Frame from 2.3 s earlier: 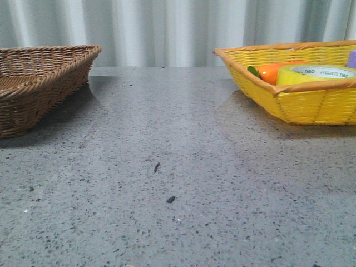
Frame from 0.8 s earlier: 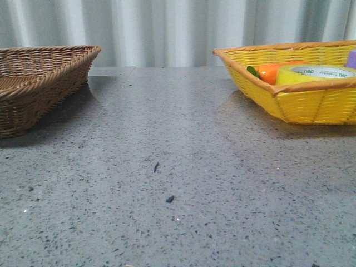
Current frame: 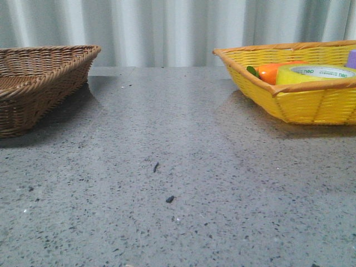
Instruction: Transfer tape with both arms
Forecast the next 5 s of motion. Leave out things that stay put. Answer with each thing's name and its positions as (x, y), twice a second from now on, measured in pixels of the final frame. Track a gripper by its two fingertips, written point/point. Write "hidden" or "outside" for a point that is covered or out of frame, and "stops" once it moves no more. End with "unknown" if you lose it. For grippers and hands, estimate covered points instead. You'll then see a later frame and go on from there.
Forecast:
yellow tape roll: (317, 82) (317, 82) (317, 82) (317, 82) (320, 84) (325, 86) hidden (166, 93) (167, 98) (168, 103) hidden
right gripper: outside outside outside outside outside (276, 87)/(303, 85) outside (130, 67)/(159, 73) outside outside outside

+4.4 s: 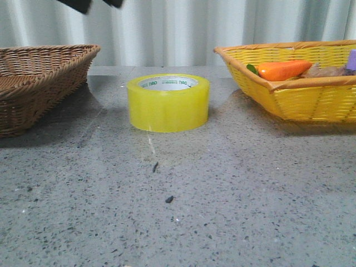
yellow tape roll: (168, 103) hidden hidden hidden (5, 49) (0, 79) stops

